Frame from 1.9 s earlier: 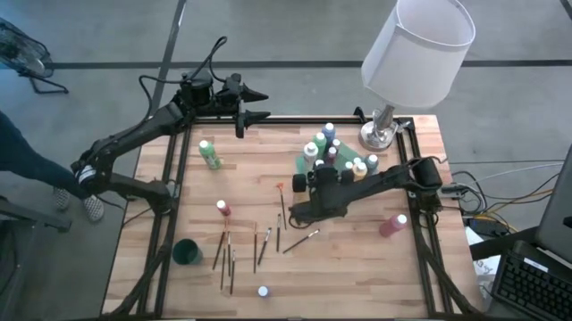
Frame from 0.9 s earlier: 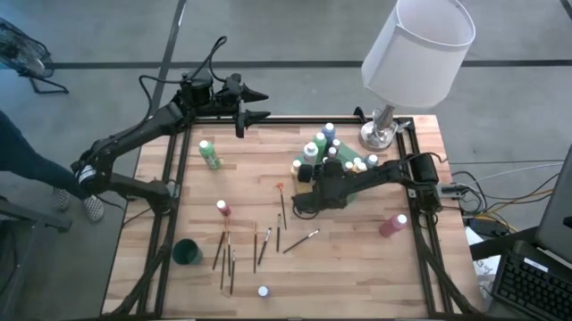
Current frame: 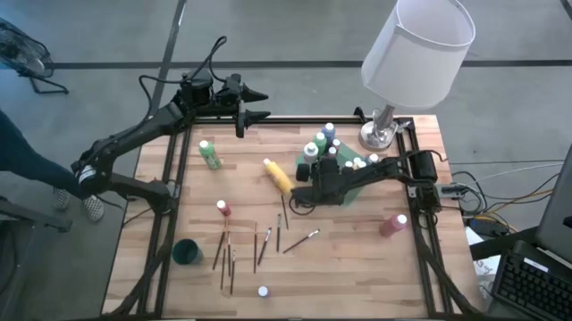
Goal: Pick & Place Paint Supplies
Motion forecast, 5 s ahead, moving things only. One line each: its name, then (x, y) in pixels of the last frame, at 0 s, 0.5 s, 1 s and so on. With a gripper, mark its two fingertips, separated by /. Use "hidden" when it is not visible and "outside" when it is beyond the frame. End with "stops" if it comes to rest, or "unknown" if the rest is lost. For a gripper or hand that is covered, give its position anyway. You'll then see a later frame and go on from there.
robot's left gripper: (267, 97)/(269, 112) (267, 97)/(269, 112) (267, 97)/(269, 112) (267, 97)/(269, 112) (257, 128)/(258, 143) (264, 146)/(262, 160) (269, 151)/(263, 164) (275, 154)/(267, 166) (275, 156)/(269, 164) (274, 158)/(271, 163) (278, 151)/(274, 156)
robot's right gripper: (319, 158)/(324, 158) (314, 158)/(328, 159) (317, 147)/(329, 147) (330, 140)/(338, 138) (336, 145)/(336, 145) stops

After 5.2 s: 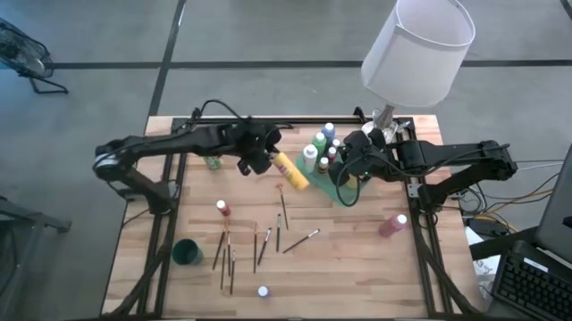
yellow paint bottle: (290, 170) (301, 180) (312, 190) (302, 167) (306, 174) (309, 177) (309, 177) (310, 177) (315, 179) (321, 193) (340, 210)
robot's left gripper: (279, 151)/(275, 156) (291, 146)/(287, 148) (299, 166)/(297, 171) (293, 148)/(289, 149) (297, 152)/(294, 152) (300, 155)/(297, 154) (301, 154)/(298, 154) (301, 155)/(298, 154) (297, 148)/(295, 155) (283, 140)/(281, 153) (290, 121)/(290, 132)
robot's right gripper: (338, 148)/(338, 148) (340, 145)/(340, 145) (340, 147)/(340, 147) (322, 172)/(322, 171) (310, 173)/(317, 166) (298, 168)/(308, 158) (293, 171)/(301, 162) (295, 169)/(300, 163) (300, 167)/(305, 161) (309, 190)/(315, 180) (331, 206)/(341, 196)

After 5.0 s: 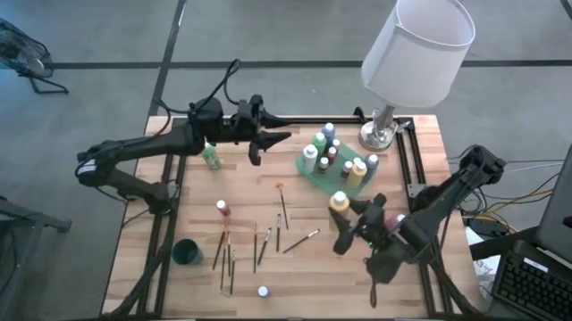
yellow paint bottle: (340, 210) (333, 229) (324, 240) (326, 242) stops
robot's left gripper: (290, 121)/(290, 132) (292, 118)/(293, 127) (292, 118)/(293, 126) (291, 114)/(293, 122) (291, 113)/(293, 121) (291, 113)/(293, 121) (291, 113)/(293, 121) (291, 117)/(293, 126) (290, 126)/(292, 136) (288, 126)/(290, 135) (286, 123)/(290, 132)
robot's right gripper: (331, 206)/(341, 196) (322, 228)/(332, 217) (314, 240)/(323, 230) (313, 242)/(322, 232) (311, 246)/(322, 233) (313, 244)/(324, 230) (327, 229)/(336, 216) (356, 218)/(362, 212) (377, 232)/(380, 230) (402, 229)/(403, 229) (414, 235)/(416, 233)

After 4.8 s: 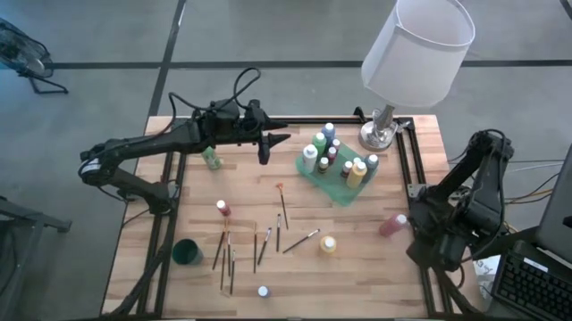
pink paint bottle: (392, 226) (392, 226) (392, 226) (392, 226) (392, 226) (392, 226) (391, 226) (391, 226) (385, 223) (364, 195) (352, 177)
robot's right gripper: (421, 241)/(421, 241) (413, 226)/(420, 223) (400, 222)/(413, 216) (398, 223)/(409, 217) (396, 222)/(405, 217) (396, 221)/(403, 218) (394, 223)/(403, 218) (396, 222)/(402, 219) (392, 221)/(398, 218) (376, 191)/(381, 188) (363, 173)/(368, 169)

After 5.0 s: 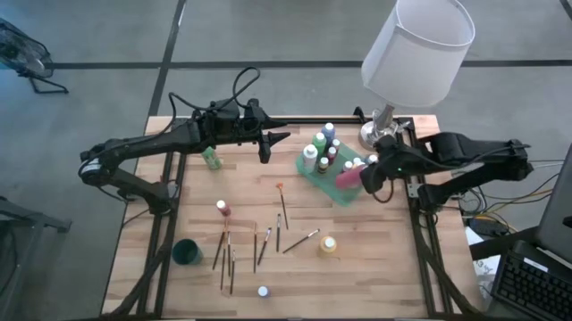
pink paint bottle: (352, 177) (341, 178) (342, 160) (344, 150) hidden hidden hidden (345, 156) (345, 156) (346, 157) hidden
robot's left gripper: (286, 123)/(289, 132) (287, 128)/(290, 138) (287, 136)/(288, 146) stops
robot's right gripper: (363, 173)/(368, 169) (347, 174)/(352, 170) (349, 154)/(354, 150) (350, 144)/(355, 139) (348, 143)/(353, 138) (345, 144)/(350, 140) (346, 149)/(351, 145) (343, 145)/(348, 140) (344, 148)/(350, 143) (345, 146)/(353, 140) (344, 141)/(351, 136)

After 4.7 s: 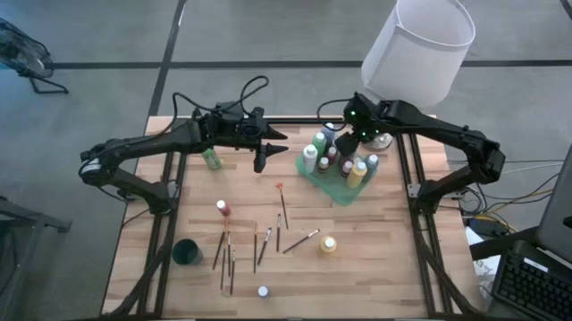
robot's left gripper: (287, 137)/(288, 147) (279, 138)/(280, 148) (238, 131)/(242, 141) (199, 136)/(206, 143) (199, 145)/(206, 152) (199, 146)/(207, 151) (199, 146)/(207, 150) (203, 146)/(211, 149) (209, 144)/(217, 148) (213, 142)/(221, 147) (212, 139)/(220, 144)
robot's right gripper: (344, 143)/(352, 137) (346, 143)/(351, 139) (335, 148)/(336, 147) (325, 146)/(325, 146) (323, 143)/(323, 143) (322, 141)/(322, 141) (323, 137)/(323, 137) (323, 136)/(324, 136) stops

